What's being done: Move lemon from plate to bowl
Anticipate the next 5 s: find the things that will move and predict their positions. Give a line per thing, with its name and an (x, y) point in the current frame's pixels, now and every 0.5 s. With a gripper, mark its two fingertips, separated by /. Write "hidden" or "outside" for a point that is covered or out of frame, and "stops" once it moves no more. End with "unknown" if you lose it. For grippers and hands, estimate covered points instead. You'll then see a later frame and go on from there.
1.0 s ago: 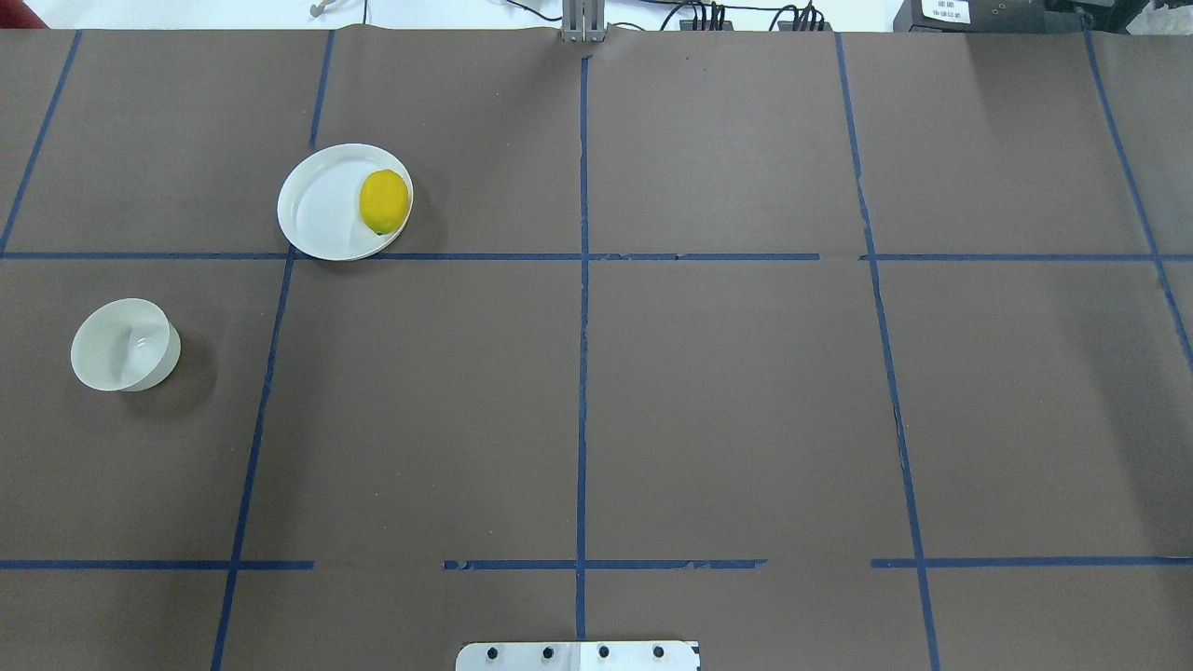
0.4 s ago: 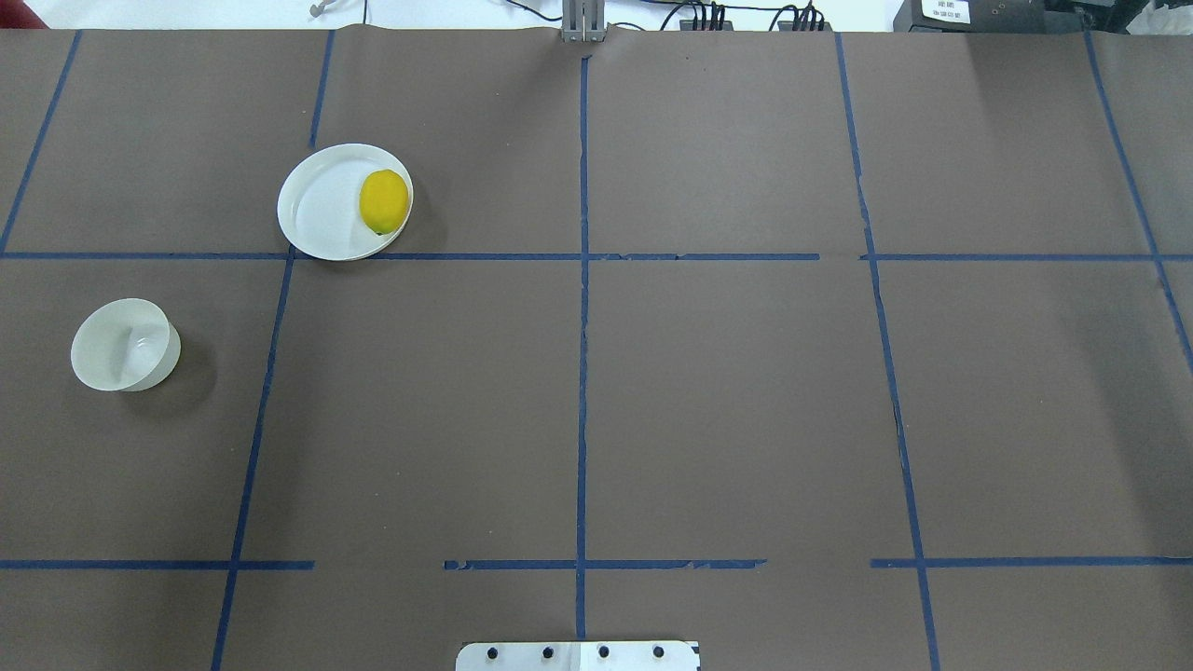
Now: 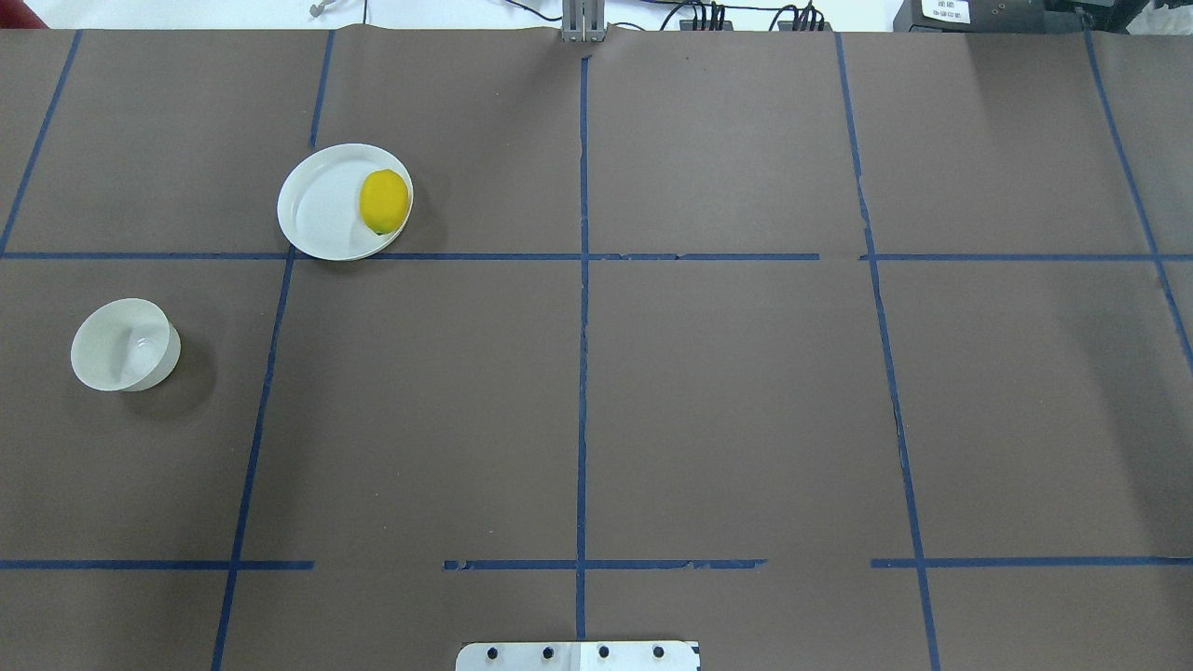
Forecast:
yellow lemon: (384, 201) (384, 201) (384, 201) (384, 201) (384, 201) (384, 201) (383, 198) (380, 189) (350, 172) (228, 189) (101, 263)
black robot gripper: outside outside outside (205, 177)/(287, 181) (312, 186)/(386, 178) (336, 196)/(407, 187) (348, 201)/(414, 192) (351, 194)/(411, 186) (322, 178)/(380, 172) (202, 191)/(260, 190) (120, 252)/(135, 274)

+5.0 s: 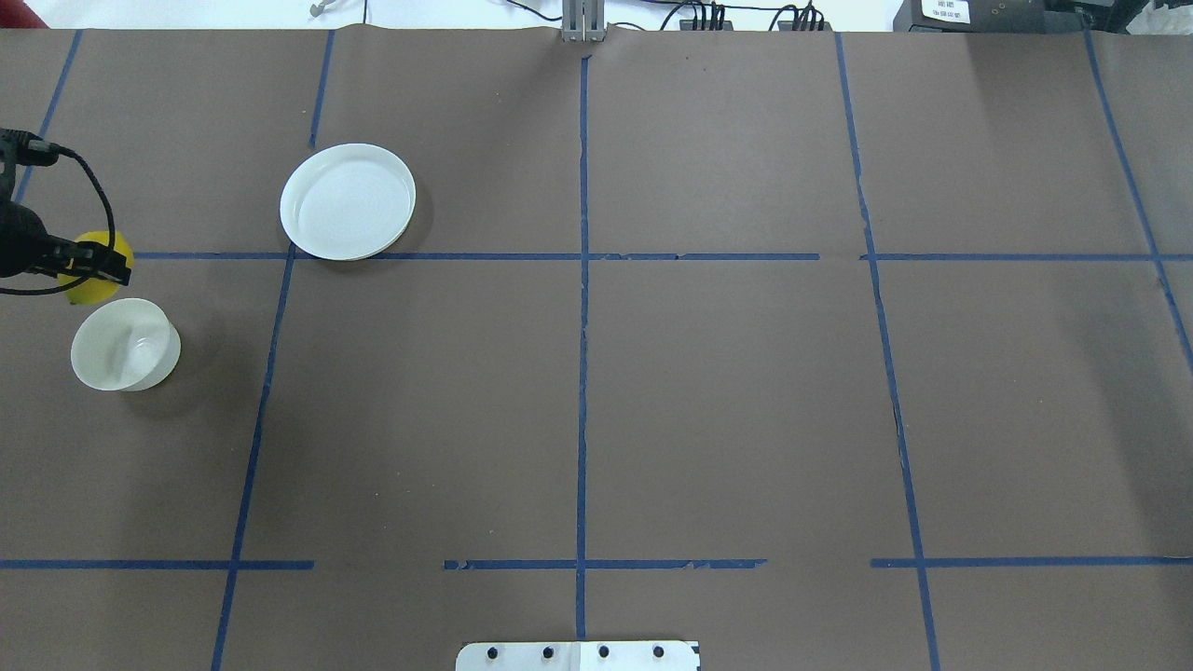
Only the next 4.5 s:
yellow lemon: (95, 267) (100, 298) (121, 331) (130, 343) stops
black robot gripper: (116, 255)/(129, 278) (120, 287)/(131, 307) (139, 317)/(151, 337) (143, 321)/(154, 339) (116, 322)/(127, 341) outside outside outside outside outside

